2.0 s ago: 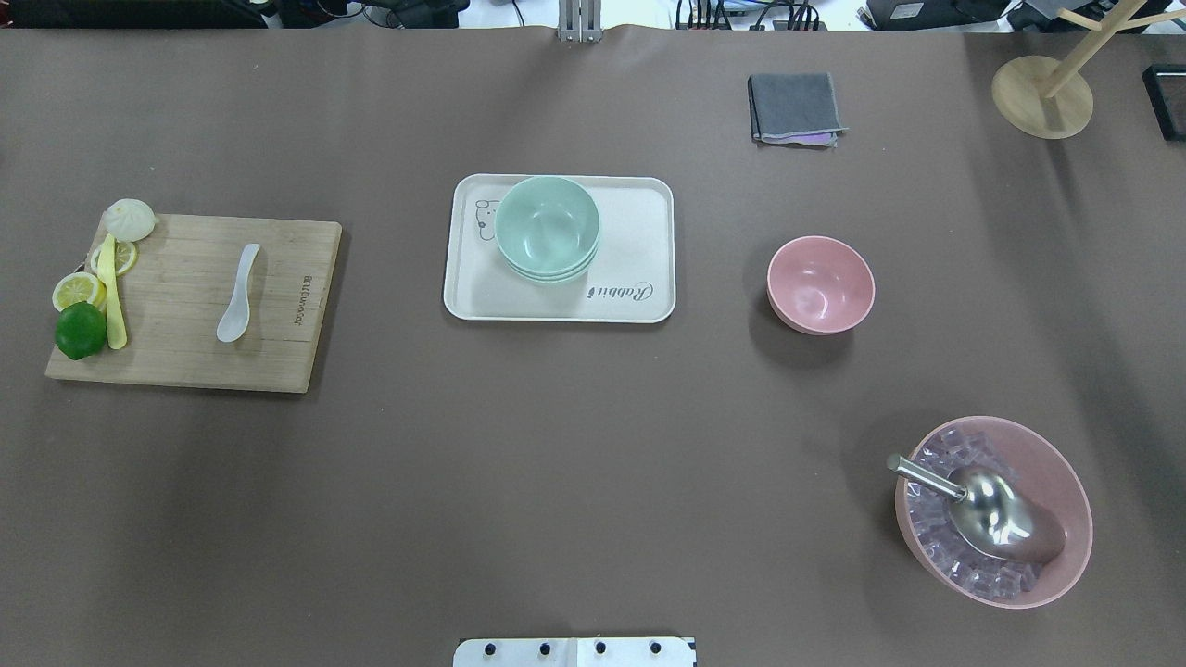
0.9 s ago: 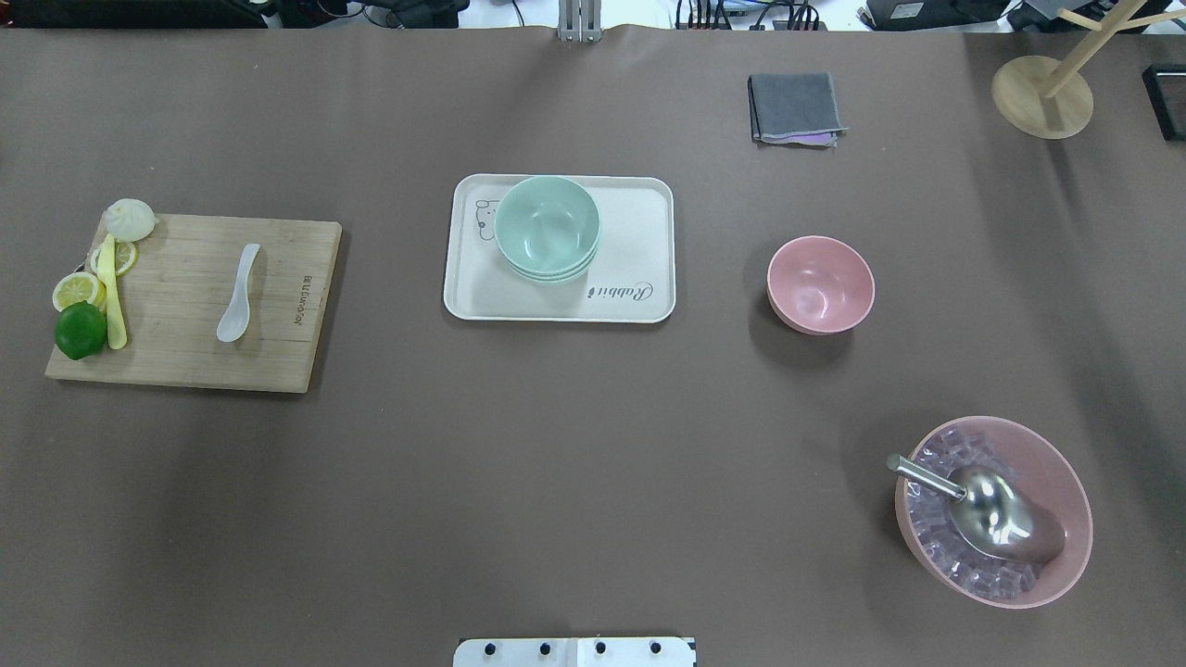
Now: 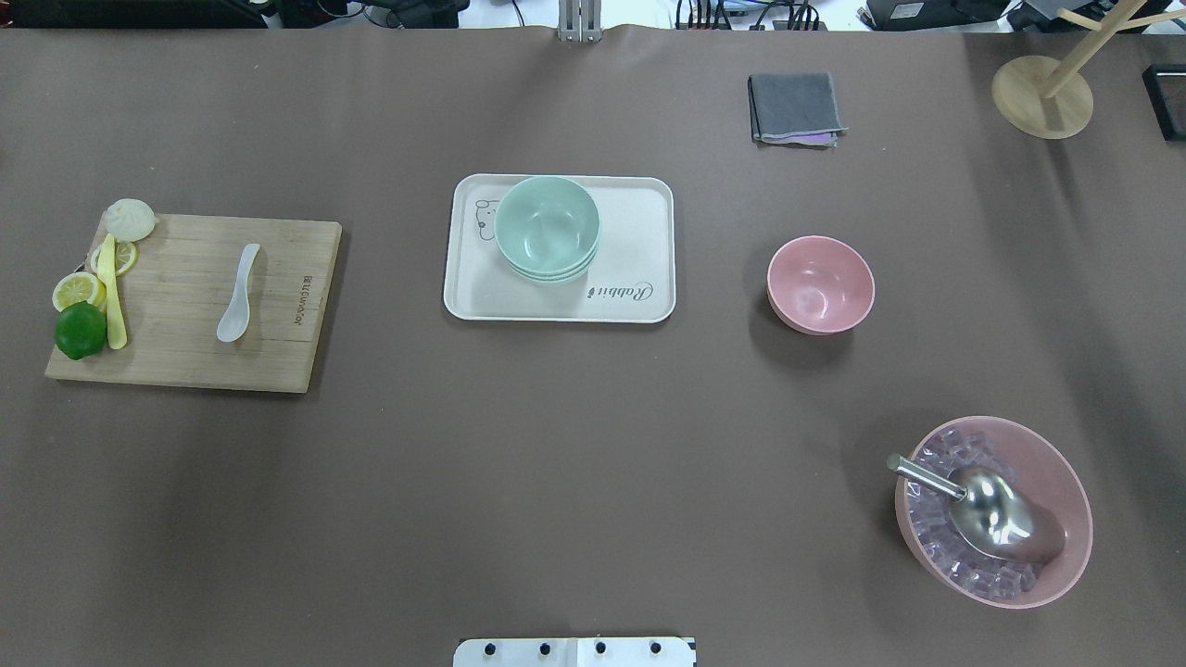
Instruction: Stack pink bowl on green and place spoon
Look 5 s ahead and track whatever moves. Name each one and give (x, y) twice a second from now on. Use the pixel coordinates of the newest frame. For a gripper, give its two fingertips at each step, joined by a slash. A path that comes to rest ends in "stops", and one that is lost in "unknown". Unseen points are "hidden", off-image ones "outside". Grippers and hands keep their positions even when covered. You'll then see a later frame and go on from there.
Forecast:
small pink bowl: (819, 285) (819, 285) (819, 285) (819, 285) (819, 285) (819, 285) (819, 285) (819, 285) (819, 285) (816, 278) (802, 246)
robot's left gripper: outside outside outside outside outside outside outside outside/(62, 178) (52, 176)/(117, 176) (119, 196)/(182, 196) (176, 213)/(240, 214)
robot's right gripper: outside outside outside outside (1086, 183)/(1158, 190) (919, 221)/(984, 230) (841, 262)/(903, 272) (838, 278)/(895, 287) (852, 292)/(874, 295) (864, 285)/(867, 285) (843, 243)/(845, 243)

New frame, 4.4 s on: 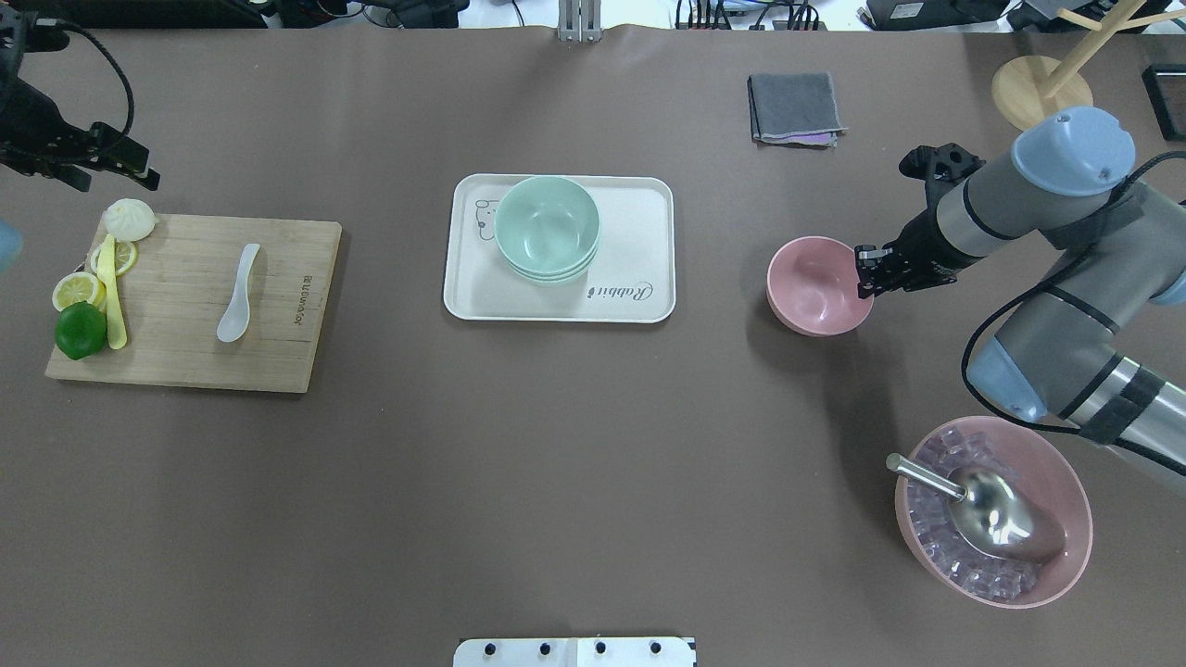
small pink bowl: (819, 285) (805, 253) (790, 220) (776, 190) (761, 175) (750, 166) (746, 163) (725, 151) (633, 132) (563, 155) (539, 174)
white soup spoon: (237, 296) (237, 296) (237, 296) (237, 296) (237, 296) (237, 297) (229, 303) (221, 298) (223, 266) (224, 252) (225, 248)
robot's left gripper: (108, 192)/(172, 192) (159, 206)/(222, 208) (212, 235)/(275, 234) (217, 249)/(270, 247) (227, 269)/(260, 268) (235, 277)/(262, 276) (232, 284)/(248, 284) (227, 277)/(239, 277) (229, 236)/(242, 235) (231, 221)/(244, 220) (233, 221)/(245, 220)
robot's right gripper: (864, 289)/(867, 289) (849, 253)/(852, 254) (829, 218)/(832, 218) (813, 197)/(815, 197) (805, 191)/(807, 192) (796, 185)/(799, 186) (792, 184)/(795, 185) (777, 175)/(780, 176) (684, 152)/(687, 153) (603, 179)/(606, 180) (586, 203)/(589, 204)

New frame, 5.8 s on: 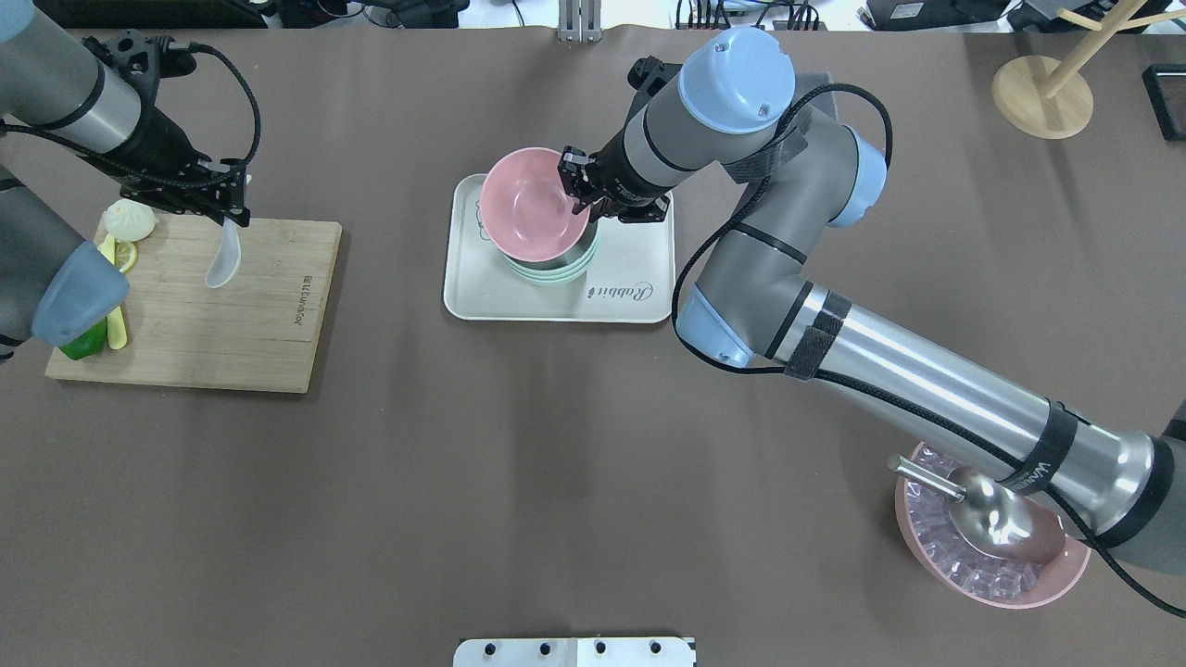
white soup spoon: (226, 246) (229, 244) (252, 227) (373, 196) (472, 178) (523, 190) (533, 203) (532, 215) stops
robot's left gripper: (232, 220)/(245, 220) (234, 219)/(247, 218) (259, 199)/(272, 198) (384, 133)/(396, 131) (481, 141)/(494, 140) (524, 153)/(536, 152) (522, 149)/(563, 148) (414, 149)/(480, 148) (171, 108)/(244, 117) outside outside
robot's right gripper: (581, 208)/(591, 213) (568, 202)/(608, 222) (578, 171)/(640, 204) (687, 147)/(748, 176) (815, 117)/(874, 143) (891, 114)/(948, 137) (939, 123)/(995, 143) (1064, 136)/(1122, 145) outside outside outside

